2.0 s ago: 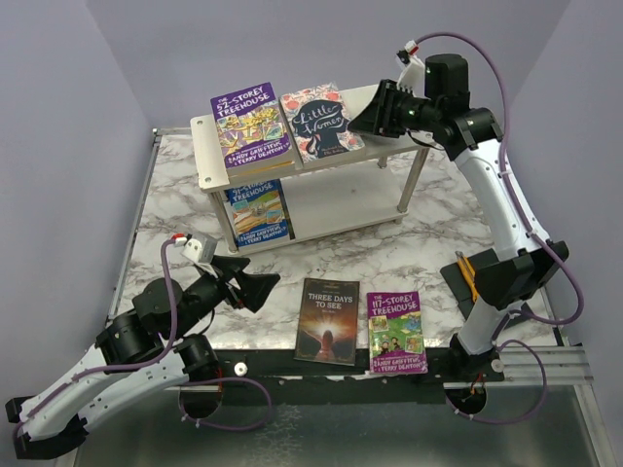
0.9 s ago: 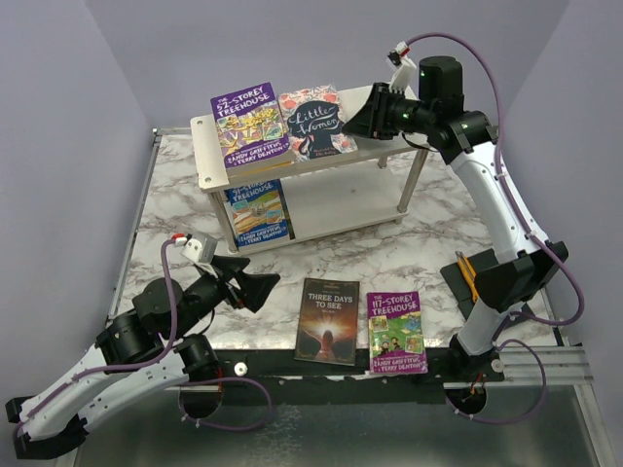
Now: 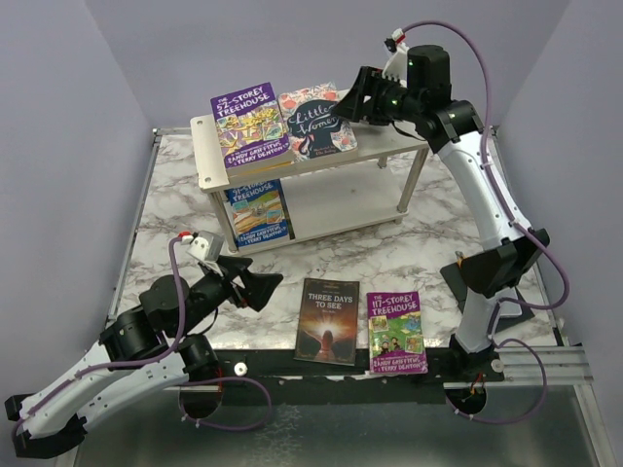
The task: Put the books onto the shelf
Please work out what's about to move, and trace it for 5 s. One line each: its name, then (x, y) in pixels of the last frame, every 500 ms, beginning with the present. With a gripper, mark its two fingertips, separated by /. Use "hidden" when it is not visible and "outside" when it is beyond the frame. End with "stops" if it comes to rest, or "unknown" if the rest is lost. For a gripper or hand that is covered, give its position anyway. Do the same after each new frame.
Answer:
magenta 117-Storey Treehouse book: (396, 333) (396, 333) (396, 333) (396, 333) (396, 333) (396, 333) (396, 333) (393, 332) (388, 324) (382, 310) (376, 296)
robot's left gripper: (253, 260)/(281, 274) (253, 260)/(281, 274) (256, 260)/(285, 274) (256, 260)/(285, 274) (270, 267)/(298, 278) (296, 287)/(323, 294) (311, 290)/(336, 297) (309, 294)/(332, 301) (306, 298)/(329, 305) (306, 300)/(328, 306) (315, 296)/(335, 300)
robot's right gripper: (331, 112)/(350, 115) (325, 111)/(341, 113) (322, 113)/(337, 115) (328, 104)/(348, 107) (385, 147)/(410, 148) (395, 248)/(421, 253) (402, 288)/(426, 302) (397, 311)/(421, 326) (396, 319)/(397, 319) (399, 306)/(399, 307) (397, 283)/(397, 283)

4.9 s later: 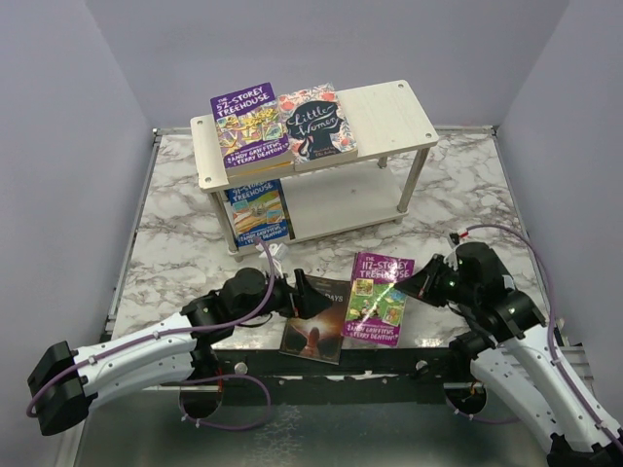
magenta 117-Storey Treehouse book: (378, 299) (367, 285) (356, 271) (351, 268) (345, 263) (339, 258) (334, 256) (344, 248) (362, 238) (377, 216) (363, 170)
robot's left gripper: (311, 297)/(332, 302) (326, 292)/(340, 295) (334, 291)/(339, 292) (337, 290)/(339, 290) (329, 285)/(330, 286) (326, 280)/(327, 280) (321, 280)/(322, 280) (316, 284)/(317, 283) (288, 276)/(303, 275) (254, 260)/(280, 264) (242, 259)/(270, 267)
robot's right gripper: (399, 287)/(399, 287) (384, 269)/(384, 269) (375, 253)/(375, 253) (373, 253)/(377, 254) (371, 272)/(377, 271) (362, 285)/(362, 282) (357, 284)/(357, 283) (362, 278)/(363, 278) (377, 271)/(380, 270) (396, 255)/(399, 254) (379, 209)/(382, 208)

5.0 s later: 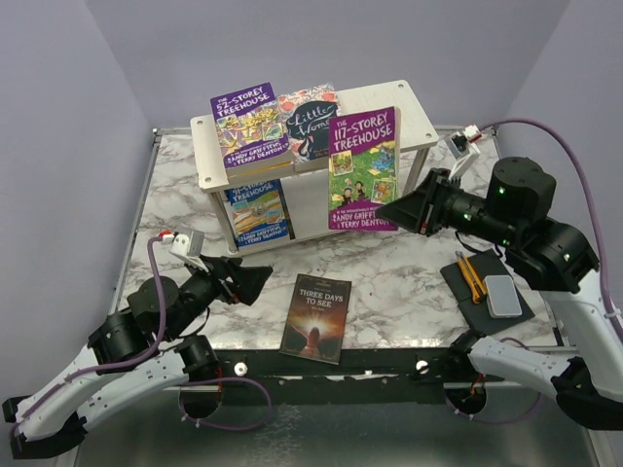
magenta 117-Storey Treehouse book: (363, 170) (339, 117) (333, 102) (329, 97) (326, 104) (322, 107) (319, 110) stops
robot's right gripper: (379, 209)/(383, 209) (352, 159)/(356, 159) (352, 123)/(355, 124) (347, 128)/(349, 129) (346, 129)/(347, 132) (344, 133)/(345, 135) (341, 134)/(345, 141) (348, 125)/(360, 131) (355, 102)/(368, 106) (344, 100)/(353, 103) (341, 107)/(345, 108)

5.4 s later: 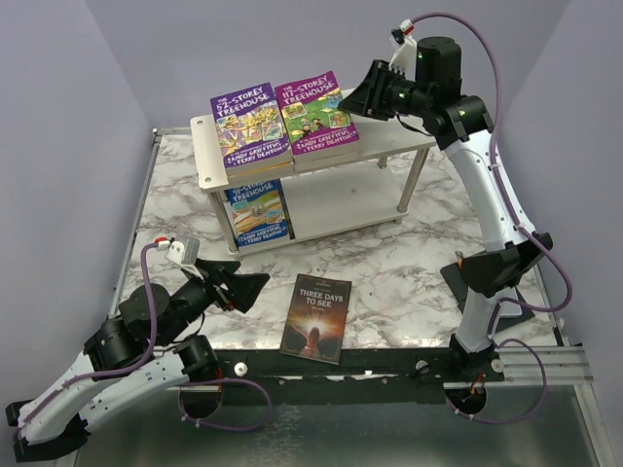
dark Three Days to See book: (316, 318) (316, 318) (316, 318) (316, 318) (318, 319) (324, 320) (325, 320) (328, 321) (332, 323) stops
robot's left gripper: (240, 262)/(267, 274) (246, 263)/(273, 274) (272, 276)/(302, 283) (272, 310)/(302, 308) (289, 309)/(315, 306) (298, 311)/(316, 309) (297, 310)/(315, 309) (295, 314)/(318, 312) (305, 319)/(326, 318) (320, 333)/(332, 332) (324, 337)/(324, 337)
robot's right gripper: (338, 107)/(344, 108) (371, 123)/(389, 125) (382, 226)/(399, 226) (362, 302)/(378, 304) (349, 311)/(364, 314) (343, 306)/(354, 310) (353, 308)/(353, 308) (359, 315)/(359, 315) (364, 320)/(364, 320) stops

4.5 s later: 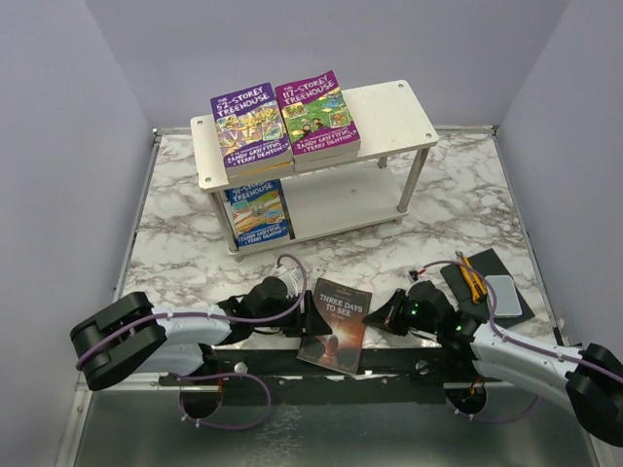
dark Three Days to See book: (336, 326) (337, 325) (329, 305) (318, 281) (316, 278) (314, 275) (322, 259) (329, 242) (333, 226) (324, 214) (320, 209)
robot's left gripper: (320, 333)/(332, 332) (324, 338)/(324, 337) (324, 314)/(324, 314) (313, 299)/(313, 299) (308, 297)/(308, 297) (306, 295)/(306, 295) (293, 295)/(305, 292) (258, 273)/(282, 275) (240, 264)/(267, 273) (247, 269)/(273, 281) (246, 268)/(271, 282)
robot's right gripper: (365, 321)/(365, 321) (365, 320)/(365, 320) (359, 307)/(368, 313) (349, 309)/(355, 310) (341, 310)/(341, 310) (340, 303)/(340, 303) (348, 283)/(348, 283) (348, 267)/(348, 267) (342, 248)/(342, 248) (338, 234)/(339, 234) (340, 226)/(342, 226)

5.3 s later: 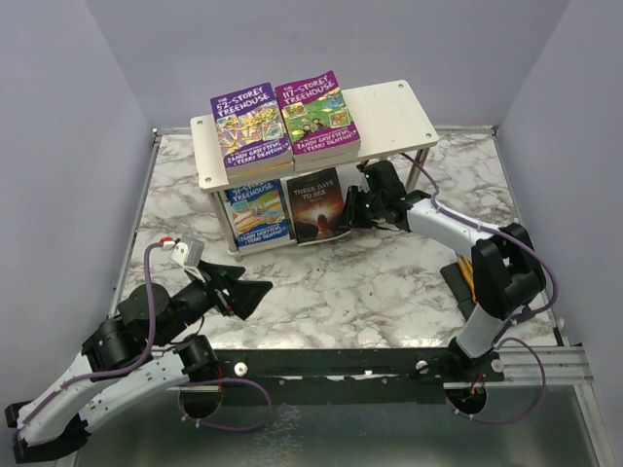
robot's left gripper: (246, 268)/(271, 282) (245, 268)/(270, 282) (245, 268)/(270, 282) (245, 268)/(270, 282) (245, 268)/(269, 282) (243, 268)/(267, 282) (243, 268)/(267, 282) (243, 268)/(266, 282) (242, 268)/(266, 282) (250, 268)/(276, 281) (259, 256)/(288, 270)
robot's right gripper: (339, 224)/(344, 225) (340, 224)/(355, 225) (357, 239)/(368, 241) (362, 237)/(362, 237) (357, 212)/(357, 212) (348, 197)/(348, 197) (340, 195)/(340, 195) (337, 189)/(337, 189) (341, 190)/(349, 193) (363, 205)/(380, 211) (385, 228)/(407, 227)

